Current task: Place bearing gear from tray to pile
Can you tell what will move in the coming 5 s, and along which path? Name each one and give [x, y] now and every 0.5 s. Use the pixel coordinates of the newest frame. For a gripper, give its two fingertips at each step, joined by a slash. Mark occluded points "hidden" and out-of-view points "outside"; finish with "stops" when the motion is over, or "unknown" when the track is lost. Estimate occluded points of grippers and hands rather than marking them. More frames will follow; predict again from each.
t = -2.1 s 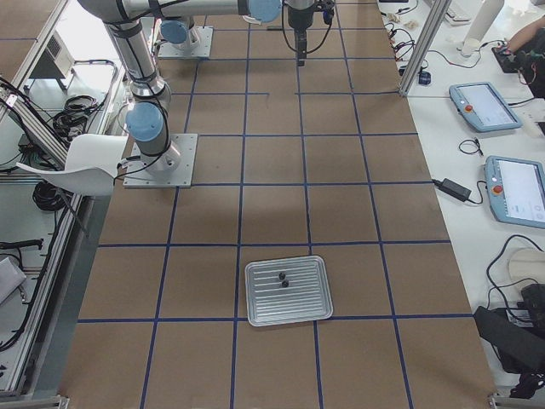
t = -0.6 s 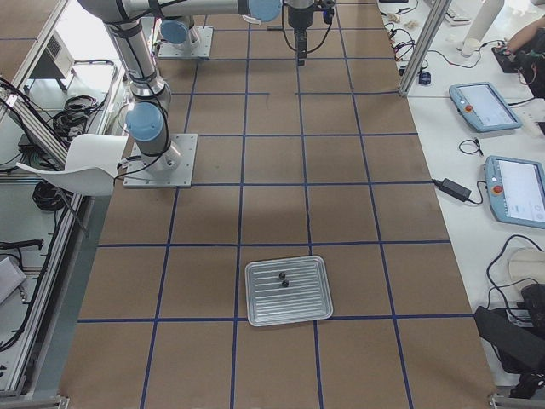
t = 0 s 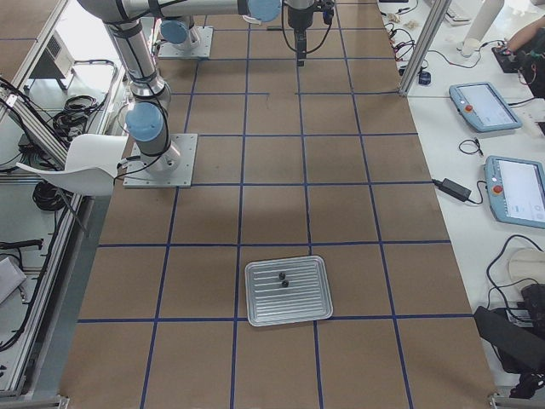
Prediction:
small black bearing gear: [282, 275] [282, 275] [282, 275] [282, 275] [282, 275] [282, 275] [282, 275] [282, 275] [285, 265] [289, 252] [300, 210]
robot's right gripper: [299, 50]/[300, 67] [299, 59]/[302, 75] [300, 105]/[307, 125] [295, 191]/[308, 215] [285, 245]/[307, 263] [276, 263]/[303, 270] [277, 272]/[302, 276] [278, 274]/[297, 277] [280, 277]/[287, 278] [286, 257]/[293, 260] [304, 202]/[310, 205]

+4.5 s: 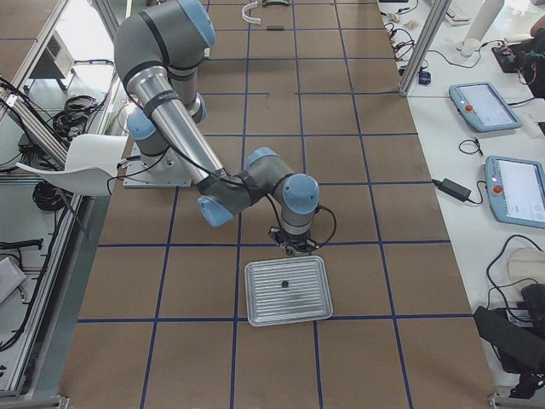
small black bearing gear: [290, 251] [301, 206] [312, 160] [319, 123] [310, 109] [302, 94] [299, 92] [298, 92] hidden hidden hidden
robot's left gripper: outside outside outside outside outside outside outside outside outside [308, 14]/[310, 23] [309, 60]/[311, 71]
robot's right gripper: [287, 252]/[294, 255] [305, 198]/[312, 201] [318, 153]/[324, 157] [316, 115]/[320, 119] [311, 98]/[314, 102] [302, 88]/[304, 92] [300, 88]/[303, 95] [312, 89]/[317, 105] [325, 111]/[331, 130] [318, 160]/[330, 181] [292, 231]/[310, 252]

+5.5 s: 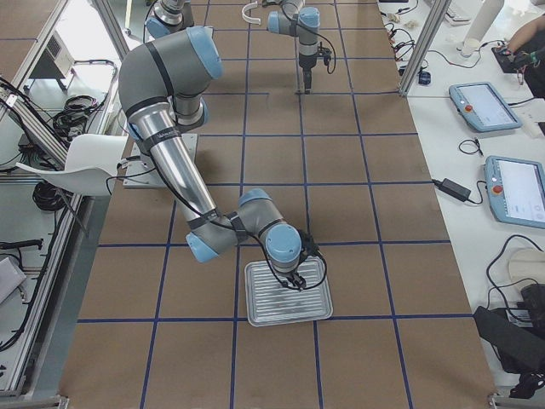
small black bearing gear: [285, 284] [285, 284] [285, 284] [289, 269] [306, 209] [323, 150] [322, 105] [307, 88] [302, 90] stops
robot's left gripper: [305, 84]/[306, 96] [299, 89]/[300, 101] [299, 94]/[299, 99] [302, 89]/[302, 93] [306, 55]/[305, 58] [296, 17]/[295, 20] [277, 5]/[276, 7] [271, 12]/[271, 14] outside/[277, 4] outside [309, 16]/[308, 24]
robot's right gripper: [278, 266]/[296, 287] [278, 273]/[296, 292] [281, 278]/[293, 290] [286, 280]/[291, 285] [314, 227]/[320, 232] [336, 148]/[341, 152] [322, 97]/[324, 101] [304, 87]/[305, 90] [305, 82]/[306, 91] [311, 59]/[311, 75] [300, 51]/[301, 68]

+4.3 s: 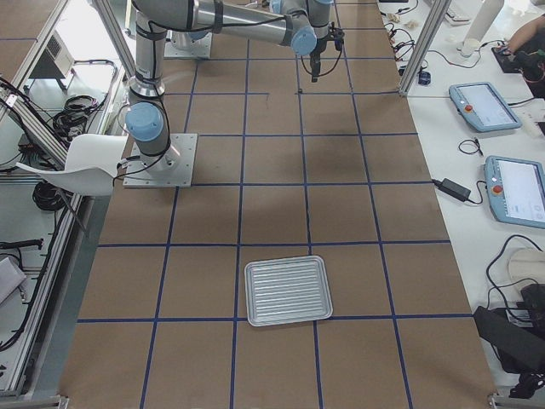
robot's left gripper: outside outside/[303, 6] [308, 40]/[307, 47] [302, 71]/[303, 80] [299, 83]/[301, 92] [299, 89]/[300, 94] [303, 85]/[304, 88] [306, 48]/[307, 51] [291, 18]/[290, 21] [274, 12]/[274, 14] [270, 17]/[270, 19]
robot's right gripper: [312, 68]/[313, 82] [304, 52]/[305, 69] [297, 50]/[298, 66] stops

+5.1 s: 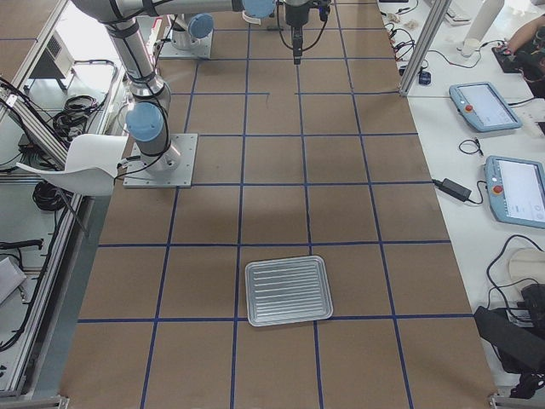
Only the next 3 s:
robot's left gripper: [270, 17]/[270, 19] [270, 16]/[270, 18] [273, 8]/[272, 15] [280, 1]/[278, 8] outside outside outside

